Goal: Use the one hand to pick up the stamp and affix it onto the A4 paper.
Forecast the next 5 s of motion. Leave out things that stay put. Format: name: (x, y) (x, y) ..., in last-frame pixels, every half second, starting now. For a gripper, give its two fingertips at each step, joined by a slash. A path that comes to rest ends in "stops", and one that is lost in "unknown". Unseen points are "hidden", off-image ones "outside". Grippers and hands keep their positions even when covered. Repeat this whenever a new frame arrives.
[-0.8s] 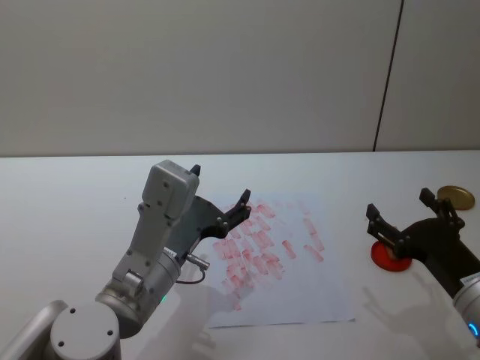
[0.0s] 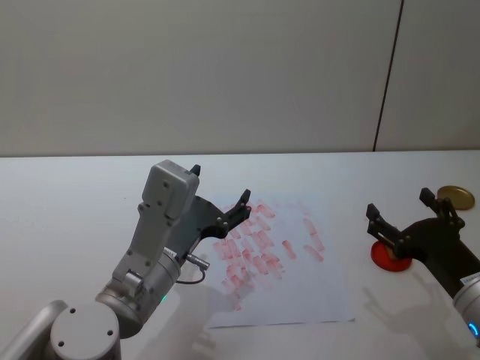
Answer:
wooden stamp: (393, 245) (393, 245) (393, 245) (393, 244) (391, 243) (389, 243) (393, 244) (397, 246) (391, 230) (366, 217) (333, 213)
robot's right gripper: (368, 211)/(418, 195) (367, 215)/(417, 202) (372, 219)/(422, 213) (371, 216)/(418, 214) (364, 226)/(408, 224) (370, 230)/(396, 229) (383, 236)/(394, 236) (387, 238)/(398, 238) (383, 227)/(394, 227) (357, 196)/(368, 194) (322, 202)/(332, 200)

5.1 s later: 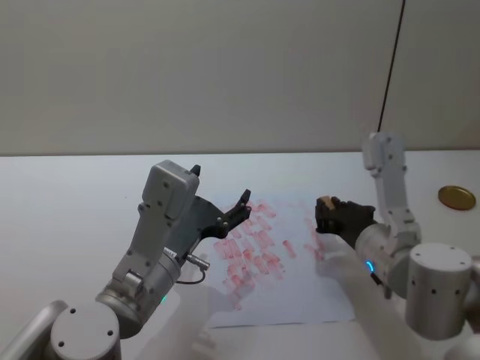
wooden stamp: (326, 212) (316, 216) (306, 219) (299, 222) (300, 224) (299, 224) (301, 211) (309, 175) (337, 173) (374, 206) (381, 220)
robot's right gripper: (317, 204)/(327, 203) (300, 212)/(310, 210) (292, 214)/(301, 212) (292, 216)/(301, 214) (291, 221)/(301, 219) (289, 225)/(299, 223) (290, 215)/(300, 213) (298, 172)/(308, 169) (325, 169)/(336, 167) (364, 203)/(376, 202) (386, 225)/(397, 224)

